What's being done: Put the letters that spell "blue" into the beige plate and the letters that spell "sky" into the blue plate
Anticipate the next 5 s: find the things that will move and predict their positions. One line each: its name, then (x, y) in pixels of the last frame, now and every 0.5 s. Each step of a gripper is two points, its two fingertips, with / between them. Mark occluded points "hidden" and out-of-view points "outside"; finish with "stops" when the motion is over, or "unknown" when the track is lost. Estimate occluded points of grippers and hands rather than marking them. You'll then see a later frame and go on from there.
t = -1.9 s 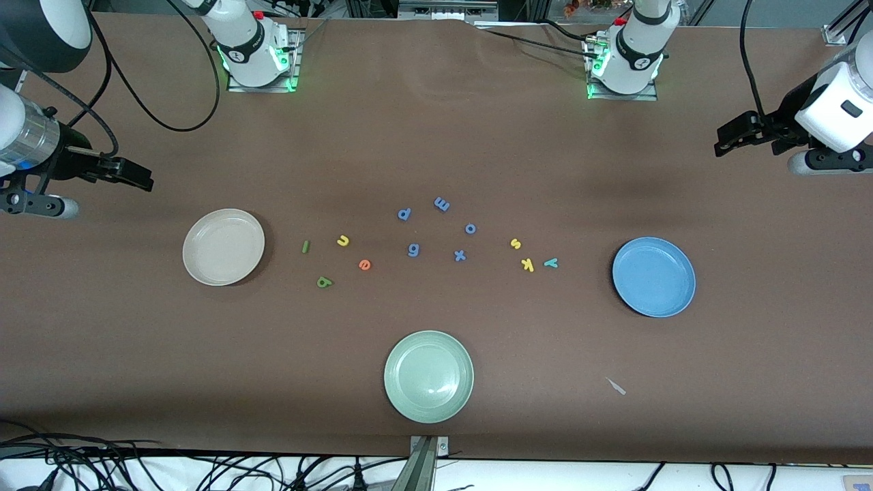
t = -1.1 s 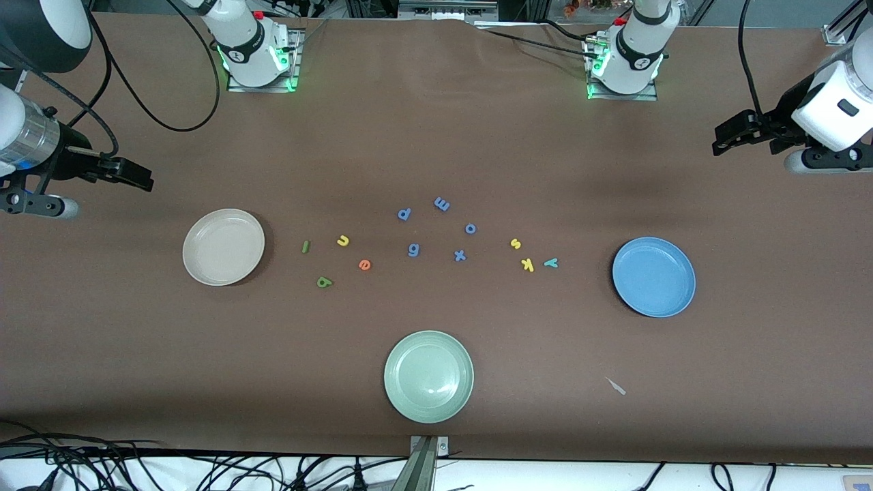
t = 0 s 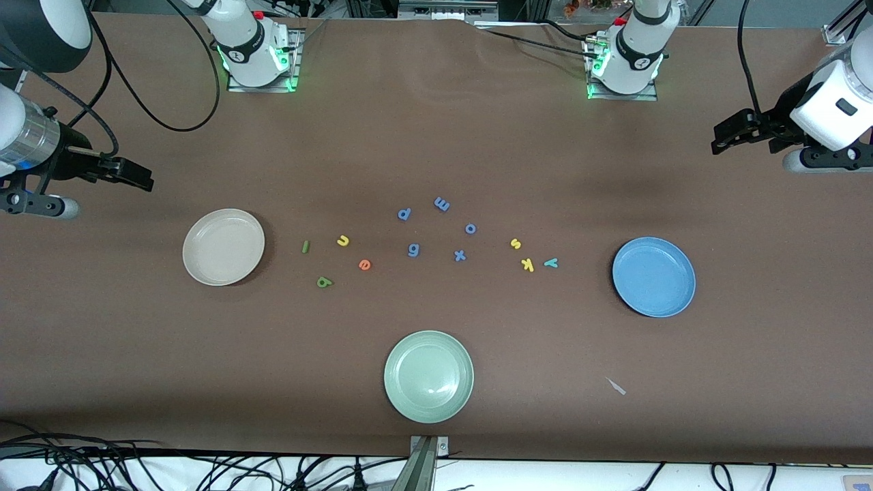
robot's left gripper: (715, 148)/(767, 147) (709, 147)/(761, 145) (711, 148)/(763, 145) (678, 152)/(730, 153) (642, 202)/(688, 204) (609, 216)/(651, 219) (574, 234)/(612, 238) (556, 248)/(591, 253) (534, 258)/(566, 263) (533, 258)/(562, 262) (541, 259)/(555, 261)
robot's right gripper: (100, 179)/(149, 187) (118, 183)/(167, 189) (183, 213)/(229, 215) (256, 242)/(295, 249) (277, 243)/(311, 252) (293, 240)/(320, 248) (305, 245)/(312, 248) (295, 244)/(298, 245) (237, 244)/(240, 244) (224, 248)/(242, 248) (267, 260)/(304, 263)

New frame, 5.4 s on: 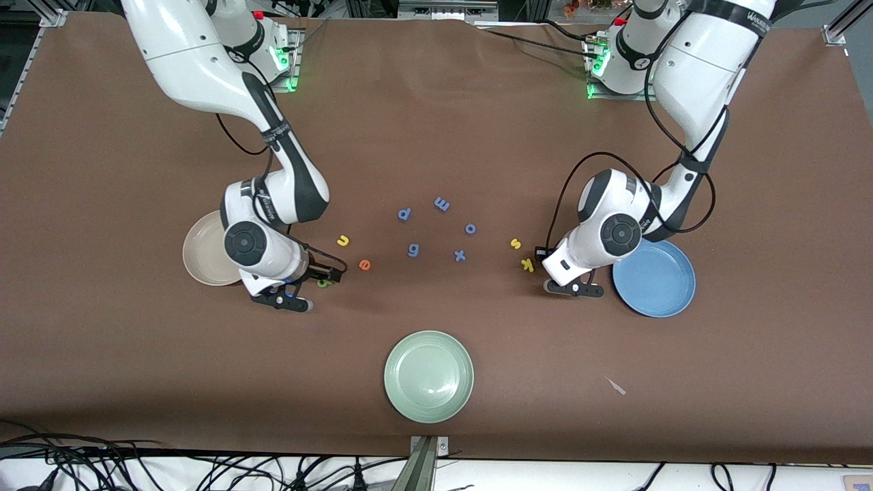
green letter b: (323, 282) hidden hidden hidden hidden hidden hidden hidden hidden (243, 243) (243, 243)
yellow letter k: (527, 265) (527, 265) (527, 265) (527, 265) (527, 265) (527, 265) hidden hidden (606, 278) hidden (641, 267)
robot's left gripper: (543, 259)/(557, 261) (594, 260)/(608, 263) (624, 255)/(645, 262) (585, 251)/(612, 260) (534, 255)/(559, 261) (515, 261)/(538, 265) (514, 263)/(530, 266) (524, 268)/(533, 270) (612, 273)/(622, 275) (649, 265)/(661, 270) (613, 259)/(642, 272)
robot's right gripper: (298, 270)/(332, 277) (308, 273)/(342, 281) (308, 276)/(338, 284) (316, 281)/(332, 285) (316, 284)/(330, 288) (267, 274)/(282, 274) (233, 244)/(248, 243) (245, 242)/(280, 246) (299, 237)/(331, 248) (318, 234)/(350, 246) (326, 234)/(353, 243)

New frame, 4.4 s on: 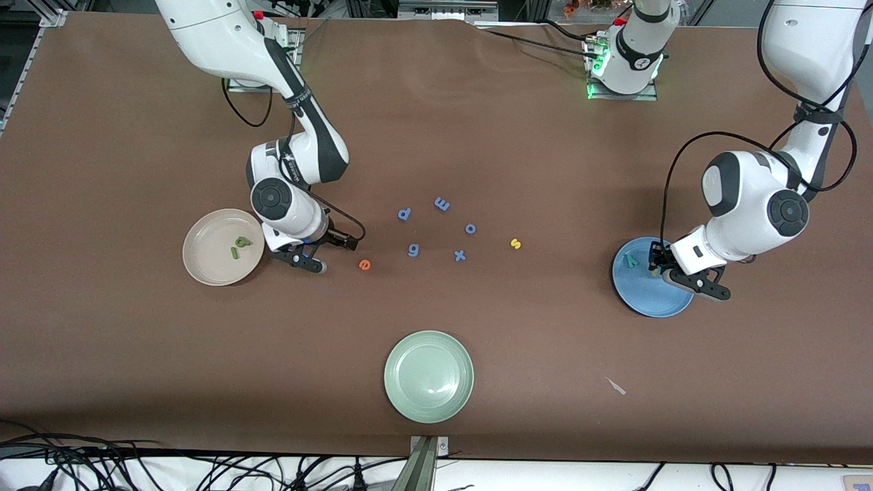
yellow letter s: (516, 244) (516, 244) (516, 244) (516, 244) hidden hidden hidden (655, 288) (666, 296) stops
robot's left gripper: (650, 265)/(661, 270) (622, 260)/(651, 273) (534, 239)/(564, 244) (508, 239)/(534, 244) (507, 242)/(527, 246) (511, 244)/(522, 246) (589, 269)/(600, 272) (653, 264)/(669, 271) (647, 249)/(680, 266) (664, 217)/(705, 236) (710, 129)/(763, 143)
robot's right gripper: (318, 234)/(349, 246) (325, 234)/(354, 243) (335, 240)/(345, 243) (291, 247)/(301, 248) (222, 245)/(234, 246) (243, 251)/(279, 255) (314, 255)/(348, 264) (342, 262)/(374, 273) (352, 266)/(376, 274) (360, 268)/(372, 271) (332, 264)/(342, 265)

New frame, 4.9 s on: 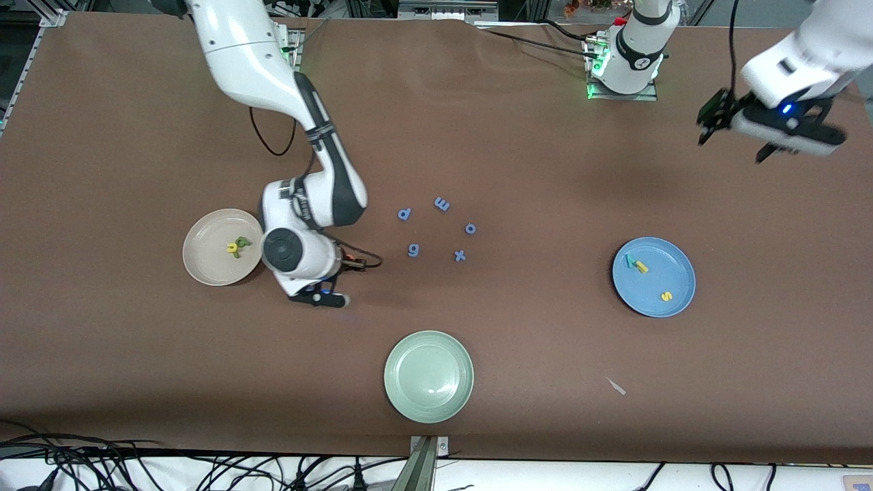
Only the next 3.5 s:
robot's left gripper: (704, 140)/(756, 156) (720, 110)/(776, 118) (723, 122)/(777, 126) stops
robot's right gripper: (340, 264)/(351, 265) (258, 262)/(269, 262) (222, 260)/(236, 260) (224, 257)/(261, 259) (215, 239)/(256, 239) (169, 196)/(215, 194) (102, 171)/(152, 172) (73, 166)/(124, 171)

